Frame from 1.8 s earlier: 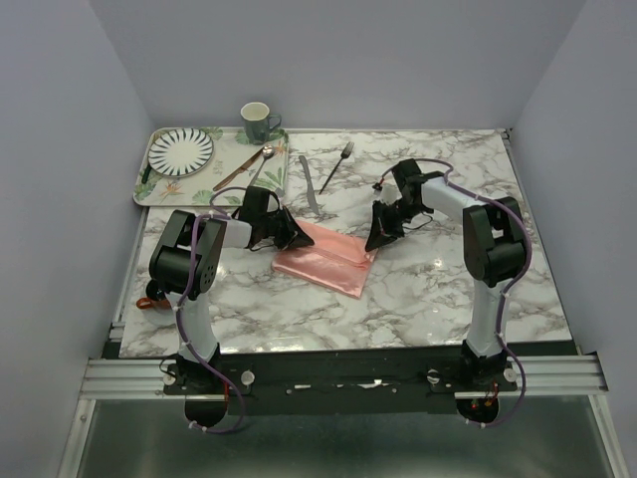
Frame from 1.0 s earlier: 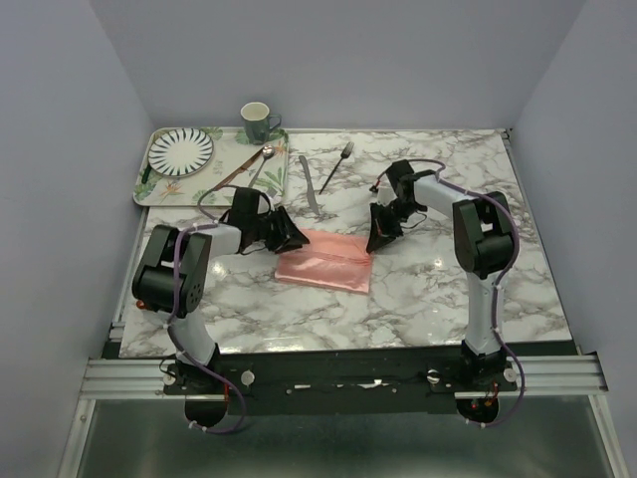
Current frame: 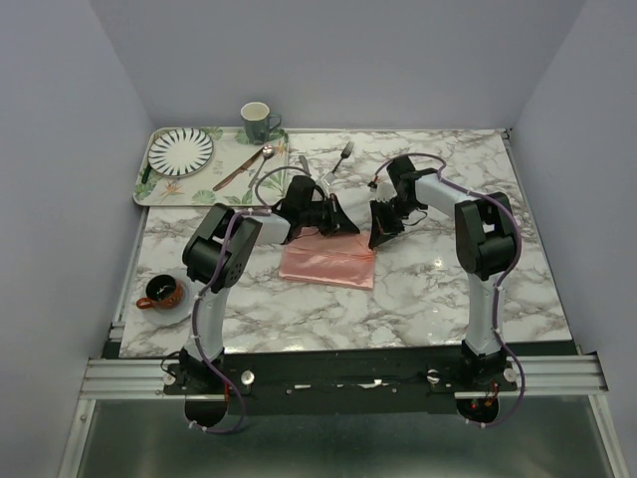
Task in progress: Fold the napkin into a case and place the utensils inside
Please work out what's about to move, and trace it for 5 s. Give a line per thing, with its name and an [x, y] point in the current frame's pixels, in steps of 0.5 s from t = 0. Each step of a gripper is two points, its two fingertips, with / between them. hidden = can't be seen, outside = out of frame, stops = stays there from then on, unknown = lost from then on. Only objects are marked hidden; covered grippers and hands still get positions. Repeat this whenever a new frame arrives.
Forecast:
robot's left gripper: [359, 230]/[359, 230] [361, 235]/[361, 235] [361, 235]/[361, 235] [350, 235]/[355, 233] [328, 239]/[332, 236] [301, 237]/[306, 233] [324, 220]/[329, 218] [324, 232]/[330, 227] [309, 242]/[317, 257] [308, 275]/[309, 291] [314, 281]/[314, 289]

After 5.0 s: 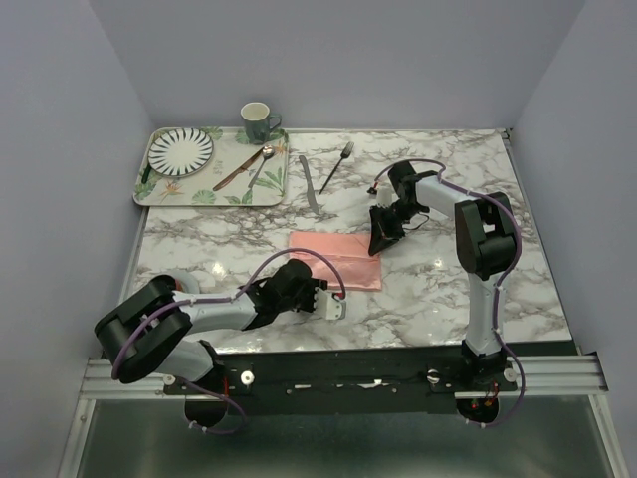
robot's left gripper: [314, 281]/[314, 289] [318, 292]/[318, 292] [323, 283]/[323, 283] [315, 292]/[313, 307] [318, 294]/[318, 294] [323, 275]/[323, 275] [322, 255]/[322, 255] [313, 251]/[313, 251] [314, 263]/[314, 263] [318, 248]/[318, 248] [316, 252]/[316, 252]

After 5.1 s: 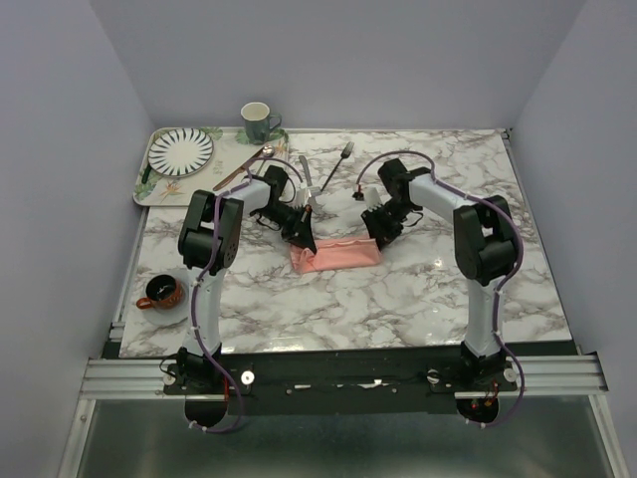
pink napkin: [334, 254] [335, 253] [335, 253] [335, 253] [335, 254] [330, 263] [325, 271] stops
robot's left gripper: [316, 252]/[316, 252] [316, 252]/[316, 252] [316, 252]/[316, 252] [316, 252]/[316, 252] [316, 253]/[316, 253] [309, 266]/[309, 266] [305, 268]/[305, 268] [287, 244]/[293, 242] [284, 250]/[286, 251] [294, 264]/[294, 264] [291, 266]/[291, 266]
robot's right gripper: [374, 253]/[377, 252] [382, 222]/[390, 215] [347, 241]/[350, 223] [344, 248]/[345, 231] [341, 246]/[342, 234] [336, 262]/[336, 255] [330, 270]/[330, 259] [329, 268]/[329, 263] [329, 268]/[329, 263] [328, 267]/[328, 264] [327, 264]/[329, 255]

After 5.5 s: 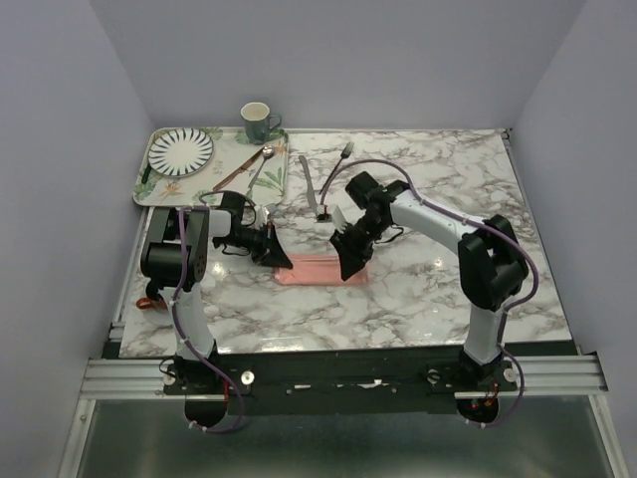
robot's left gripper: [291, 265]/[291, 265] [291, 265]/[291, 265] [304, 260]/[305, 260] [315, 283]/[316, 283] [314, 283]/[315, 282] [313, 280]/[314, 279] [300, 277]/[302, 275] [308, 259]/[310, 260] [328, 245]/[333, 253] [349, 242]/[353, 252] [351, 251]/[353, 259]
robot's right gripper: [343, 277]/[345, 272] [352, 269]/[356, 268] [351, 268]/[354, 268] [351, 267]/[355, 266] [326, 264]/[334, 265] [331, 280]/[340, 285] [336, 278]/[345, 283] [338, 272]/[344, 273] [365, 242]/[370, 244] [371, 244]/[376, 246] [373, 245]/[378, 247]

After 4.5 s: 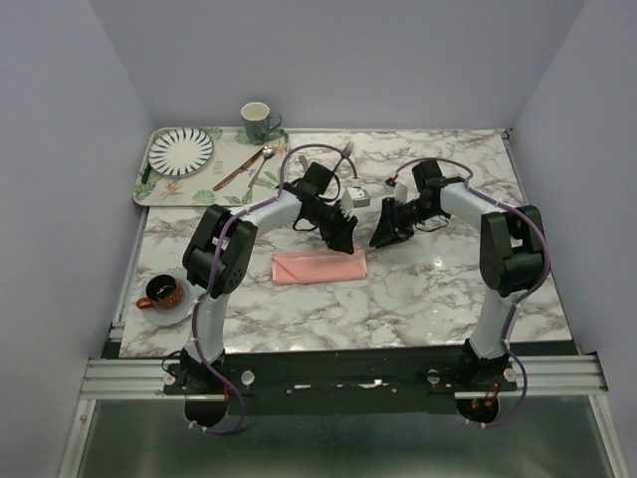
robot's left gripper: [349, 242]/[353, 252] [351, 251]/[353, 259] [352, 252]/[354, 259] [353, 257]/[353, 257] [350, 260]/[350, 260] [348, 267]/[348, 267] [346, 268]/[346, 268] [339, 278]/[339, 278] stops
robot's right gripper: [371, 244]/[376, 246] [373, 245]/[378, 247] [373, 247]/[379, 250] [373, 248]/[379, 250] [370, 249]/[375, 251] [357, 256]/[361, 258] [350, 263]/[353, 264] [350, 262]/[353, 263] [349, 264]/[352, 264] [351, 260]/[354, 260] [353, 257]/[354, 257]

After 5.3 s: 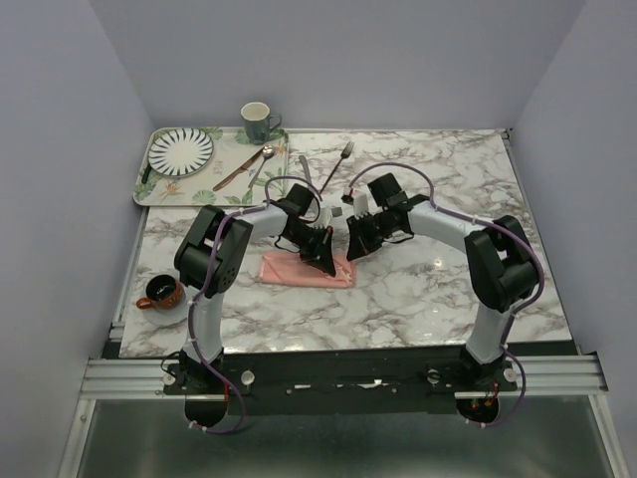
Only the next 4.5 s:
pink napkin: [308, 270] [306, 270] [304, 271] [303, 272] [303, 273] [302, 268] [302, 263] [303, 260] stops
robot's left gripper: [335, 274]/[335, 274] [333, 274]/[333, 274] [332, 274]/[332, 274] [331, 273]/[331, 273] [330, 273]/[330, 273] [329, 271]/[329, 271] [329, 264]/[329, 264] [331, 258]/[331, 258] [331, 251]/[333, 250] [320, 248]/[321, 248]
robot's right gripper: [348, 258]/[348, 258] [344, 262]/[344, 262] [338, 265]/[340, 263] [336, 265]/[337, 263] [337, 257]/[337, 257] [339, 259]/[339, 259] stops

